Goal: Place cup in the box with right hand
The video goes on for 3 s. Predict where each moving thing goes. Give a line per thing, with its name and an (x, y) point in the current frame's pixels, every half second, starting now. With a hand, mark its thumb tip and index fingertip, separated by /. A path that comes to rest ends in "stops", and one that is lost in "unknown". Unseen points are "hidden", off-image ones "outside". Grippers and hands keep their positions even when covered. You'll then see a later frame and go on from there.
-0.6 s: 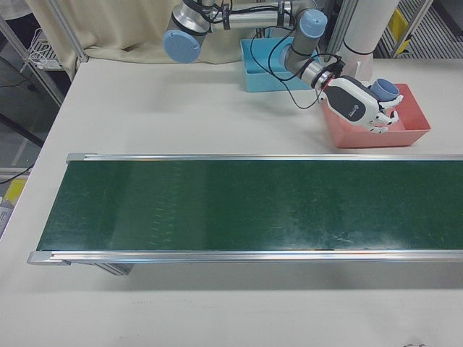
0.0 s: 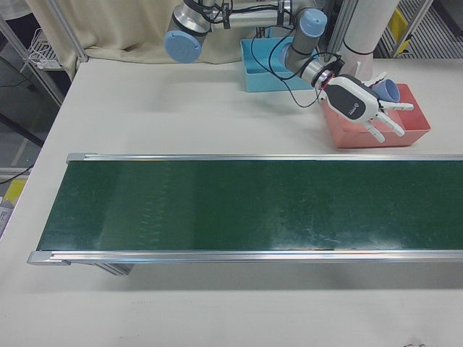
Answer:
blue cup: (383, 92) (363, 111) (353, 121) stops
robot hand: (386, 73)/(413, 107) (379, 68)/(407, 106) (344, 82)/(363, 126) (284, 116)/(283, 165) (224, 150)/(203, 205) (194, 166)/(160, 227) (173, 177)/(126, 245)

